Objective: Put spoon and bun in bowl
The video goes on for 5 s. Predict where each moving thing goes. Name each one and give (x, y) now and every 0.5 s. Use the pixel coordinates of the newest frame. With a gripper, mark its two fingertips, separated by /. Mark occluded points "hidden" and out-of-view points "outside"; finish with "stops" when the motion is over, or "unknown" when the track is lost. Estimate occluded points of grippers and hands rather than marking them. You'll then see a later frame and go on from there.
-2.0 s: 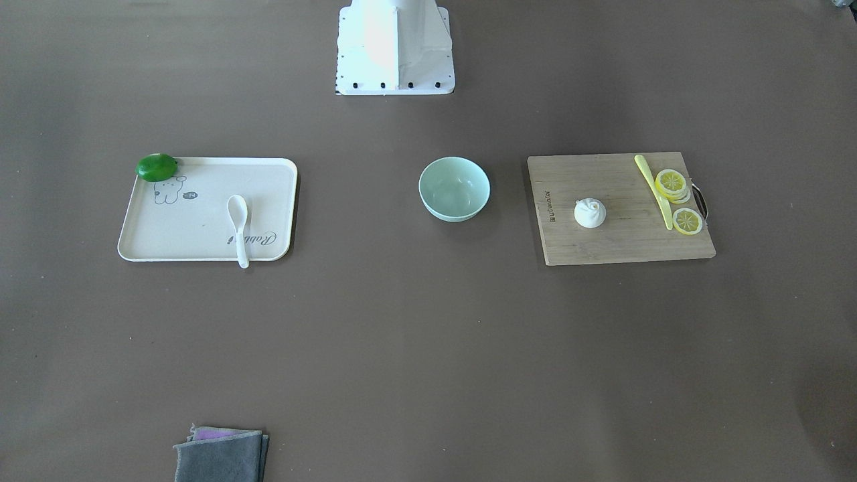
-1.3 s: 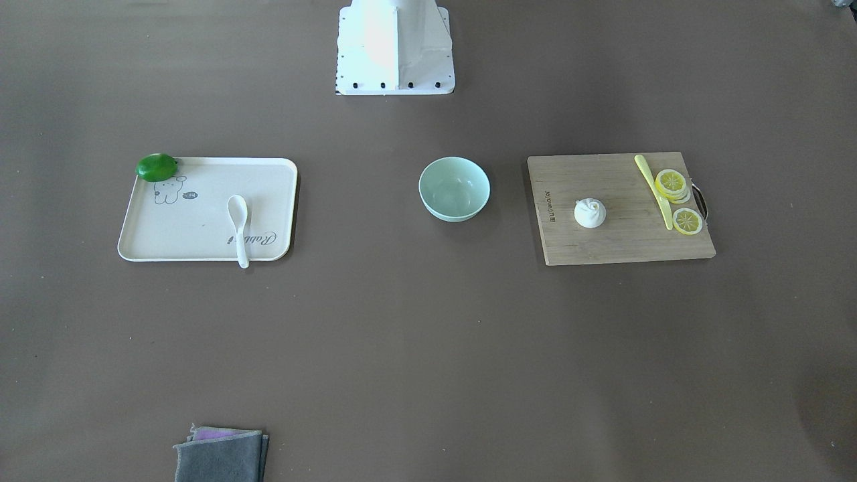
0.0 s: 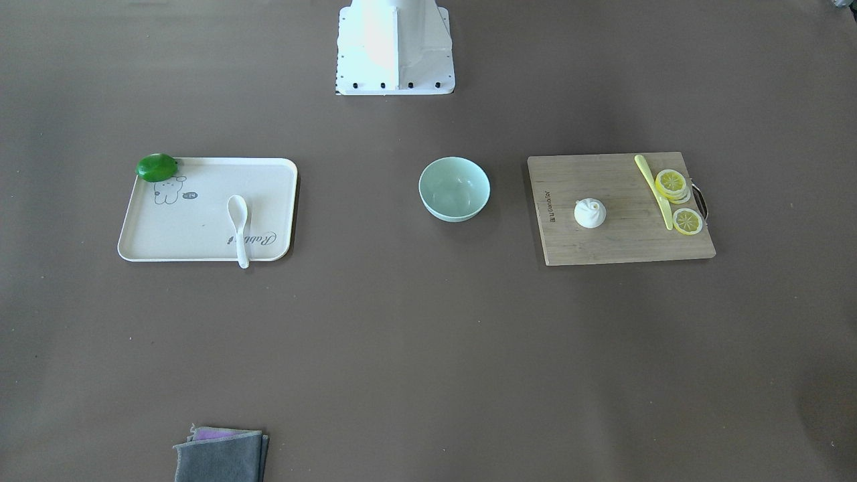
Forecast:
white spoon: (238, 228) (238, 228) (238, 228) (238, 228) (238, 228) (246, 227) (279, 224) (313, 221) (361, 212) (412, 200) (441, 196)
robot's left gripper: outside outside (823, 193)/(773, 170) (810, 195)/(761, 171) stops
robot's right gripper: outside (19, 218)/outside (177, 229)/(122, 237) (245, 224)/(195, 232) (257, 225)/(219, 232) (253, 230)/(229, 234) (262, 231)/(252, 233) (314, 222)/(304, 222) (394, 194)/(385, 191) (443, 196)/(435, 192) (451, 196)/(435, 189)

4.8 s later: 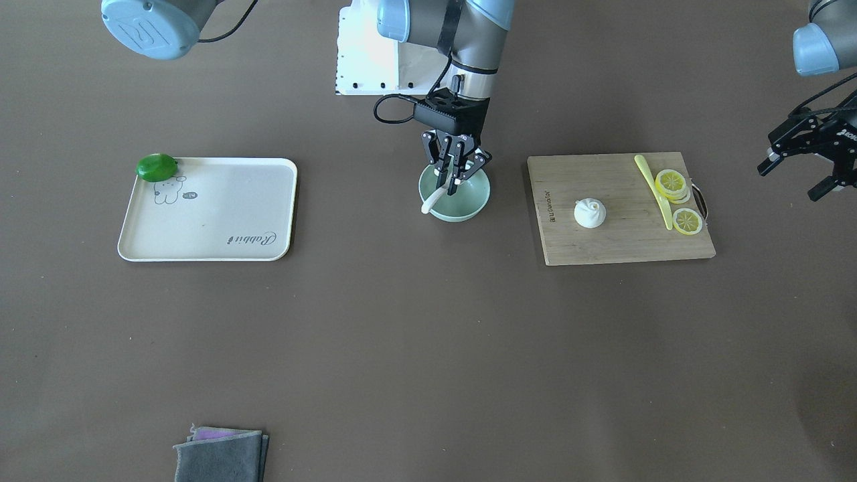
white bun: (589, 213) (589, 213) (589, 213) (588, 213) (569, 209) (550, 206) (525, 202) (463, 190) stops
robot's left gripper: (810, 195)/(762, 172) (808, 196)/(760, 173) (742, 207)/(693, 188) (644, 215)/(600, 200) (616, 222)/(578, 211) (588, 214)/(575, 210) (522, 204)/(513, 201) (458, 188)/(448, 184) (478, 193)/(436, 175) (524, 193)/(477, 178) (662, 205)/(609, 189)
robot's right gripper: (447, 194)/(438, 190) (462, 197)/(427, 184) (394, 209)/(343, 197) (272, 226)/(213, 228) (223, 232)/(162, 239) (221, 233)/(160, 239) (219, 235)/(159, 240) (221, 235)/(160, 240) (220, 234)/(159, 240) (160, 238)/(96, 247) outside

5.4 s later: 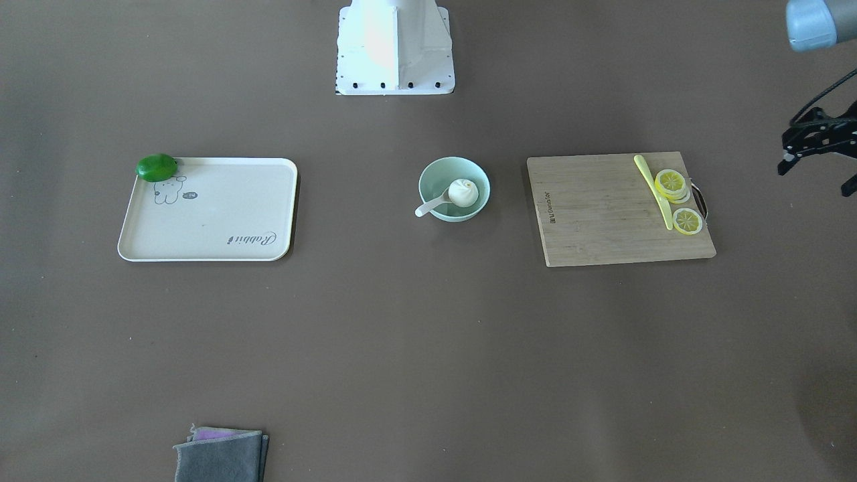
robot's left gripper: (836, 191)/(777, 171) outside outside outside outside outside stops

